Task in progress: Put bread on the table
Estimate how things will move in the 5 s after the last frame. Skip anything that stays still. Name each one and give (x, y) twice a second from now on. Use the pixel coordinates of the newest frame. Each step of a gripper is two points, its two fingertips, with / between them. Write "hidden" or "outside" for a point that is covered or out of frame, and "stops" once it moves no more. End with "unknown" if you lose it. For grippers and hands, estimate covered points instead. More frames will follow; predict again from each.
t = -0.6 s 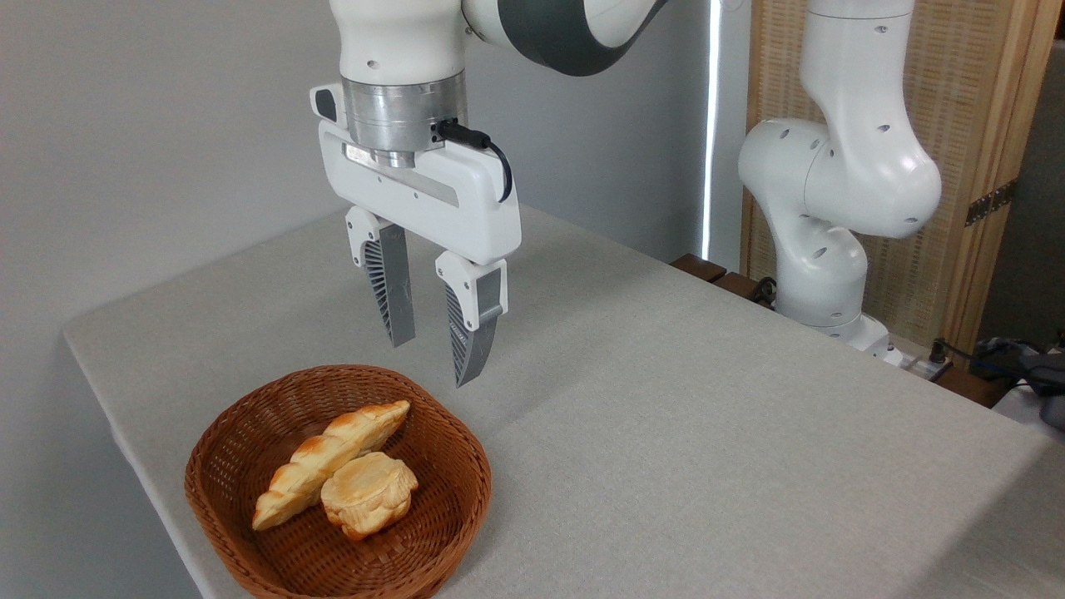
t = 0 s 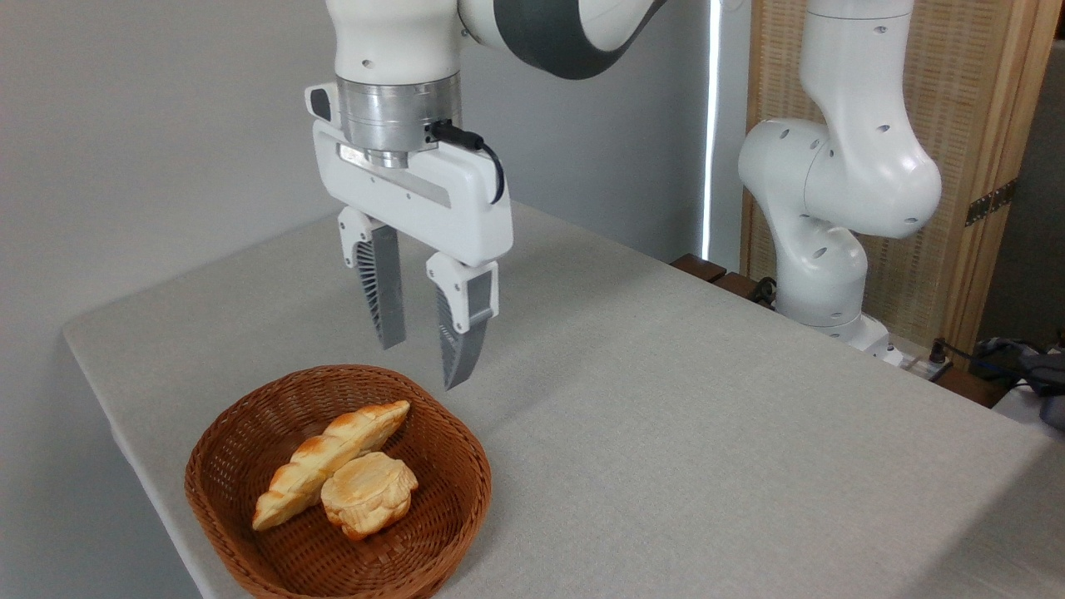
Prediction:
long golden bread: (330, 461) (330, 461) (330, 461) (330, 461) (323, 458) (315, 452) (337, 424) (407, 367) (486, 324) (496, 341) (488, 339)
robot gripper: (393, 344)/(454, 386) (355, 373)/(409, 417) (316, 401)/(364, 448) (308, 421)/(344, 469) (311, 424)/(337, 461) (310, 421)/(326, 448) (331, 392)/(346, 417) (399, 342)/(415, 360) (472, 304)/(488, 315) (468, 308)/(483, 321) (393, 324)/(429, 361)

